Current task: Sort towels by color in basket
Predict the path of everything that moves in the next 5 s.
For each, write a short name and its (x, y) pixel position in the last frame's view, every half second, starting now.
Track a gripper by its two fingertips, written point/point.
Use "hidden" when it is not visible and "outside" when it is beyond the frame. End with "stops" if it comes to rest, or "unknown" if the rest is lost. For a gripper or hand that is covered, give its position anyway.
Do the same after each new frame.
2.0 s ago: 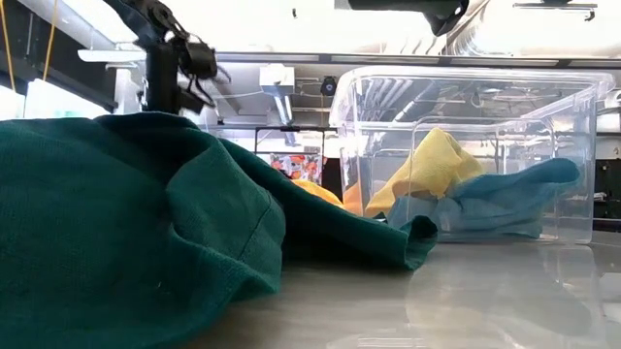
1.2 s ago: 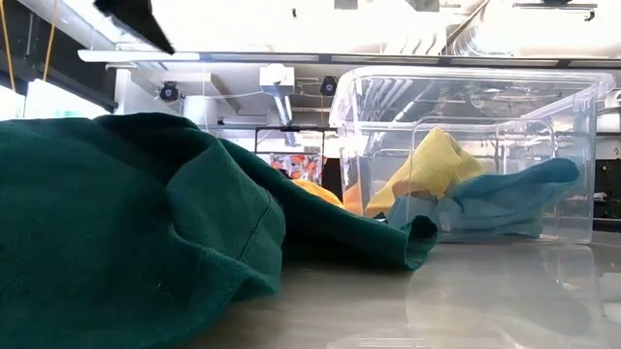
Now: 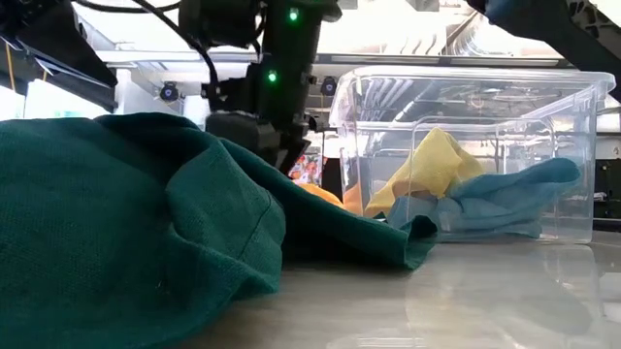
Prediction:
orange towel: (305, 205) (294, 190) (275, 106) (384, 38) (442, 91) (450, 133) (448, 148) (446, 153) stops
robot's left gripper: (117, 81)/(116, 81) (118, 79)/(117, 79) (102, 70)/(101, 69) (90, 81)/(89, 80) (93, 86)/(92, 86) (97, 83)/(96, 83) (97, 83)/(96, 83) (107, 73)/(106, 72) (123, 65)/(122, 64) (174, 24)/outside (193, 204)/(106, 201)
robot's right gripper: (260, 193)/(274, 185) (252, 222)/(254, 221) (277, 50)/(277, 50) outside (439, 28)/(439, 28) (427, 113)/(427, 113) (400, 89)/(403, 91) (385, 74)/(391, 76) outside (356, 32)/(364, 43) (347, 18)/(356, 33)

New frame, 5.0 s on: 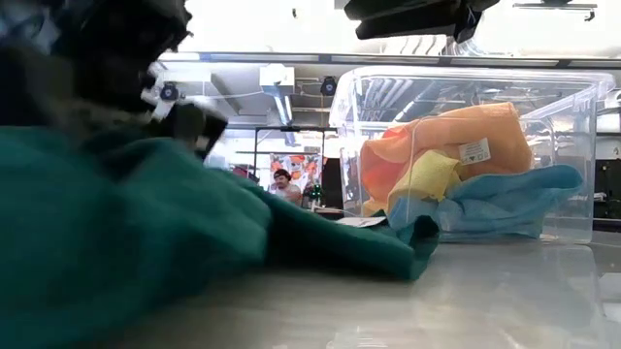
dark green towel: (151, 231) (157, 223) (155, 160) (170, 71) (199, 92) (173, 166) (174, 166) (174, 166) (175, 170) stops
robot's left gripper: (193, 204)/(106, 201) (157, 269)/(137, 272) (198, 93)/(197, 93) (173, 24)/(173, 24) (195, 62)/(195, 62) (185, 140)/(185, 140) (191, 130)/(194, 131) (204, 125)/(209, 126) (192, 139)/(192, 139) (194, 117)/(194, 117) (175, 178)/(176, 178)
robot's right gripper: (347, 18)/(356, 33) (346, 20)/(354, 35) (343, 26)/(351, 39) (343, 30)/(350, 41) (340, 33)/(347, 44) (343, 34)/(348, 49) stops

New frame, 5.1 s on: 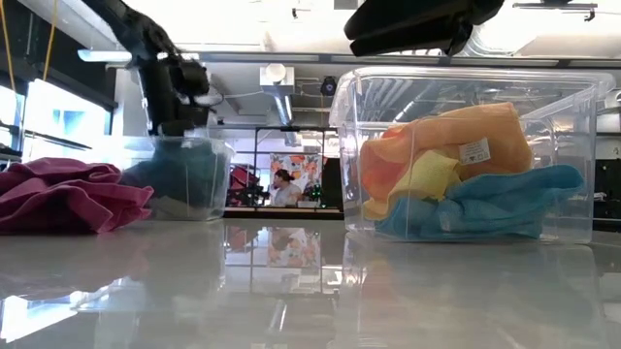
magenta towel: (66, 197) (66, 197) (66, 197) (66, 197) (66, 197) (66, 197) (67, 198) (78, 203) (115, 199) (176, 168) (182, 123)
robot's left gripper: (174, 171)/(176, 171) (183, 130)/(188, 131) (172, 176)/(173, 177) (180, 90)/(181, 89) (163, 69)/(162, 67) (111, 117)/(110, 115) (68, 159)/(70, 158) (76, 217)/(83, 216) (120, 204)/(119, 203) (179, 133)/(179, 133) outside
robot's right gripper: (345, 37)/(351, 52) (347, 42)/(353, 55) (348, 44)/(354, 58) (348, 44)/(355, 56) outside/(368, 3) outside outside outside outside/(399, 4) outside/(325, 19) outside/(310, 2)

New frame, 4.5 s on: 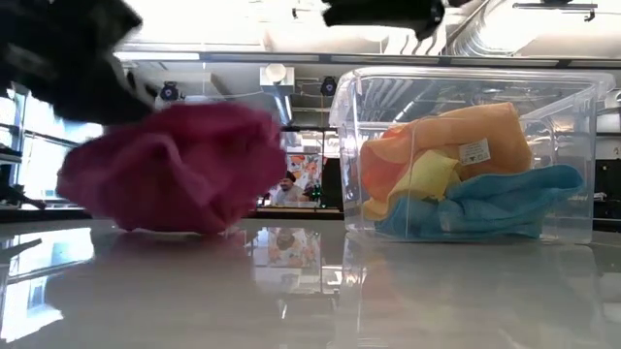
magenta towel: (176, 168) (182, 123) (188, 79) (190, 50) (181, 73) (167, 128) (166, 141) (167, 143) (169, 150) stops
robot's left gripper: (179, 133)/(179, 133) outside outside outside (186, 10)/(186, 10) (181, 95)/(181, 95) (176, 134)/(180, 134) (167, 105)/(173, 103) (180, 168)/(182, 168) (179, 151)/(181, 151) (177, 89)/(179, 89)
robot's right gripper: outside/(325, 19) outside/(310, 2) outside/(313, 10) (294, 11)/(301, 31) (299, 16)/(306, 37) (300, 18)/(307, 39) (302, 22)/(308, 42) (304, 24)/(310, 44) (305, 28)/(311, 47) (305, 29)/(312, 48) outside

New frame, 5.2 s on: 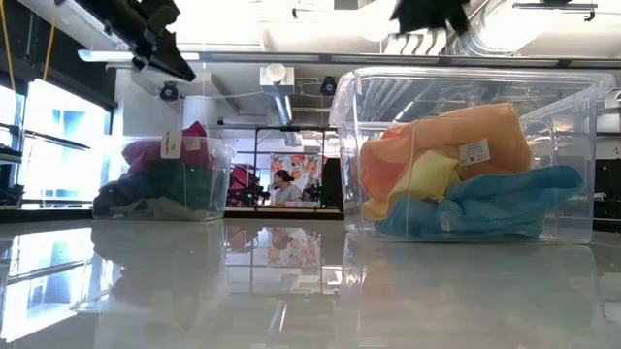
orange towel: (446, 153) (446, 153) (446, 153) (446, 153) (446, 153) (446, 153) (446, 155) (445, 162) (446, 164) (447, 172) (447, 172)
pink towel: hidden hidden hidden hidden (430, 118) (441, 56) (457, 60) (440, 116) (434, 120) (426, 133) (424, 134)
robot's left gripper: (192, 81)/(193, 80) (220, 95)/(221, 94) (226, 80)/(227, 79) (227, 56)/(227, 55) (228, 44)/(227, 43) (218, 32)/(217, 31) (212, 22)/(211, 21) (213, 22)/(212, 20) (211, 12)/(209, 10) (210, 7)/(208, 5) outside
robot's right gripper: (381, 27)/(389, 37) (427, 130)/(440, 130) (441, 191)/(452, 190) (444, 219)/(452, 217) (438, 154)/(439, 154) (428, 9)/(428, 9) (446, 34)/(446, 34) (440, 107)/(443, 112) (451, 51)/(447, 63) (415, 143)/(419, 147) (402, 84)/(405, 87)

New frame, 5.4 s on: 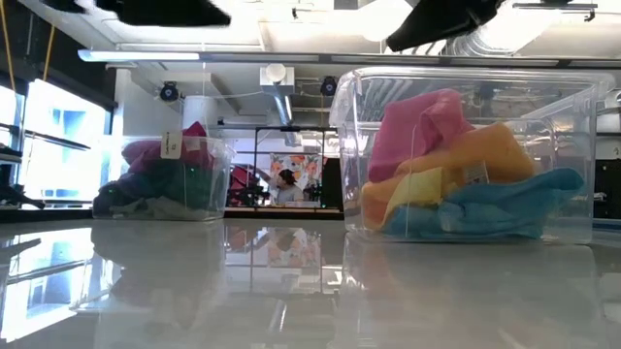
pink towel: (424, 134) (424, 134) (424, 134) (424, 134) (424, 134) (424, 134) (424, 134) (424, 134) (422, 136) (418, 142) (415, 145)
lime green towel: hidden hidden hidden (89, 213) (167, 178) (200, 108) (211, 55) (276, 35) (384, 37) (423, 75) (446, 98)
robot's left gripper: (231, 15)/(228, 15) outside outside (29, 221)/(16, 225) (177, 141)/(177, 141) (237, 47)/(237, 47) outside outside outside (209, 4)/(211, 8) (207, 15)/(208, 19)
robot's right gripper: (387, 46)/(389, 48) (363, 63)/(365, 61) (362, 61)/(364, 60) (354, 49)/(356, 51) (330, 46)/(332, 51) (263, 54)/(265, 68) outside/(254, 12) (289, 8)/(289, 10) (449, 27)/(449, 28) (453, 108)/(454, 111) (442, 27)/(442, 41)

